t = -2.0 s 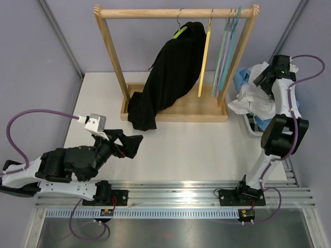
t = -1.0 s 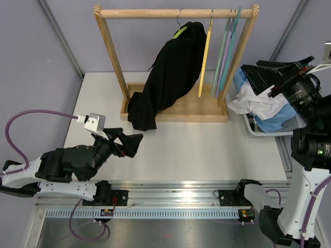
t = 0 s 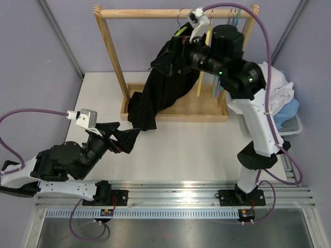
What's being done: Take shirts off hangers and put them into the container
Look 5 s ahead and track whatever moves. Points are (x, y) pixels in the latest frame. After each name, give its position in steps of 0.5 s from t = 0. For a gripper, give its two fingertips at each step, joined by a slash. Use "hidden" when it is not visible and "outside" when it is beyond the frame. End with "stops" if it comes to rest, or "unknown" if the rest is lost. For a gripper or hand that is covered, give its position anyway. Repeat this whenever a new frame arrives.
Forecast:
black shirt: (168, 76) (168, 76) (168, 76) (165, 84) (165, 84) (165, 80) (164, 82) (163, 86) (165, 87) (170, 90) (180, 113)
lime green hanger: (176, 42) (176, 42) (176, 41) (180, 46) (179, 46) (176, 41) (175, 42) (178, 46) (181, 46) (180, 55) (180, 92)
robot's left gripper: (120, 123)/(139, 129) (116, 124)/(136, 129) (111, 126)/(130, 129) (113, 127)/(132, 130) (114, 128)/(132, 132) (114, 129)/(132, 132) (111, 129)/(129, 132) (110, 130)/(127, 133) (110, 130)/(128, 133) (111, 129)/(129, 132) (126, 122)/(145, 130)
robot's right gripper: (153, 63)/(169, 58) (149, 65)/(173, 62) (153, 60)/(174, 59) (178, 58)/(199, 58) (189, 55)/(206, 56) (177, 49)/(198, 49) (157, 60)/(175, 60) (168, 59)/(177, 59) (180, 59)/(182, 59) (185, 60)/(187, 60) (192, 117)/(194, 116)

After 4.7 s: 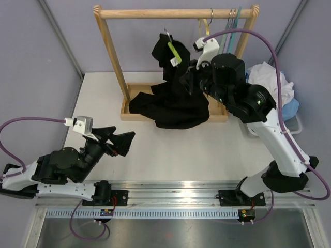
black shirt: (173, 93) (185, 131) (189, 140) (190, 144) (184, 138) (176, 125) (172, 113) (170, 115) (158, 114) (162, 123) (172, 136)
lime green hanger: (178, 63) (181, 117) (180, 120) (179, 121) (170, 110) (157, 88) (146, 69) (132, 66) (107, 68) (108, 85) (131, 111)
robot's left gripper: (116, 127)/(134, 132) (144, 117)/(165, 128) (163, 106)/(183, 114) (182, 107)/(185, 108) (175, 97)/(177, 98) (152, 64)/(154, 64) (148, 49)/(151, 49) (118, 41)/(120, 40) (69, 49)/(70, 47) (43, 65)/(44, 63) (92, 80)/(93, 79)
robot's right gripper: (183, 78)/(185, 77) (196, 134)/(197, 133) (191, 139)/(192, 138) (193, 139)/(194, 138) (188, 143)/(199, 132) (190, 147)/(201, 135) (197, 144)/(197, 144) (211, 145)/(211, 145) (212, 141)/(212, 141) (213, 137)/(213, 137) (219, 143)/(219, 143)

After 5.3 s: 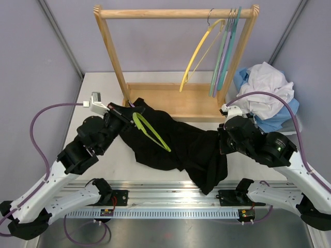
lime green hanger: (146, 129) (170, 147) (170, 152) (169, 148) (168, 143) (168, 110) (171, 90) (175, 71) (178, 56) (179, 54) (177, 48)
robot's left gripper: (142, 108)/(142, 107) (167, 120)/(168, 120) (171, 126)/(172, 126) (175, 118)/(177, 119) (162, 111)/(184, 122) (114, 110)/(136, 112) (120, 123)/(142, 125) (116, 126)/(137, 127) (119, 127)/(139, 129) stops
robot's right gripper: (217, 143)/(217, 143) (201, 140)/(216, 130) (190, 139)/(203, 129) (184, 150)/(190, 144) (187, 146)/(187, 146) (185, 118)/(186, 118) (179, 79)/(179, 78) (182, 66)/(182, 66) (184, 65)/(185, 65) (185, 64)/(185, 64) (181, 62)/(182, 62)

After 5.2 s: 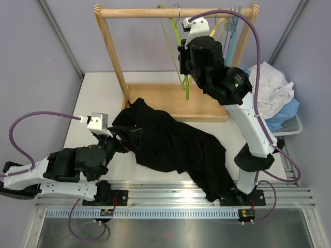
black shirt: (178, 147) (178, 147) (178, 147) (178, 147) (178, 147) (178, 147) (182, 147) (189, 145) (213, 140) (211, 148) (205, 151)
lime green hanger: (177, 45) (181, 42) (181, 41) (180, 41) (183, 44) (186, 48) (188, 48) (189, 45) stops
robot's left gripper: (120, 127)/(142, 129) (119, 127)/(140, 129) (119, 128)/(140, 130) (116, 129)/(136, 131) (117, 131)/(137, 132) (117, 132)/(136, 133) (117, 132)/(137, 133) (119, 133)/(139, 134) (125, 132)/(145, 135) (125, 133)/(144, 136) (124, 136)/(143, 139)
robot's right gripper: (183, 56)/(183, 56) (187, 51)/(187, 51) (176, 64)/(198, 61) (170, 145)/(187, 137) (173, 147)/(190, 143) (179, 145)/(184, 144) (188, 139)/(188, 139) (227, 130)/(227, 130) (271, 101)/(271, 101) (213, 128)/(213, 128) (182, 140)/(182, 140)

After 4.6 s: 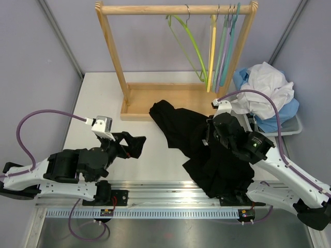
black shirt: (208, 151) (204, 151) (202, 151) (202, 151) (204, 149) (210, 147) (217, 145) (245, 111) (270, 80) (282, 66) (276, 77)
robot's left gripper: (125, 134)/(145, 137) (124, 136)/(143, 139) (122, 137)/(140, 140) (122, 137)/(140, 140) (122, 138)/(140, 140) (121, 138)/(139, 140) (123, 138)/(142, 141) (127, 136)/(145, 139) (125, 133)/(143, 137) (123, 131)/(141, 135) (126, 131)/(144, 136)
robot's right gripper: (206, 131)/(206, 131) (175, 137)/(175, 137) (173, 128)/(190, 123) (197, 146)/(214, 145) (197, 135)/(214, 138) (199, 131)/(199, 131) (228, 119)/(228, 119) (272, 86)/(272, 86) (321, 15)/(321, 15) outside outside

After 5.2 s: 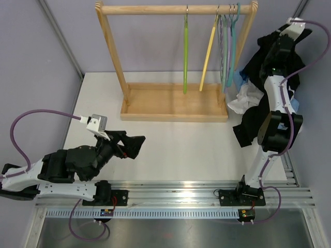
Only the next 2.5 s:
black shirt: (269, 87) (264, 97) (260, 107) stops
robot's right gripper: (285, 36)/(285, 36) (263, 90)/(263, 90) (258, 101)/(258, 101) (256, 69)/(272, 81) (241, 87)/(260, 85) (220, 104)/(231, 98)

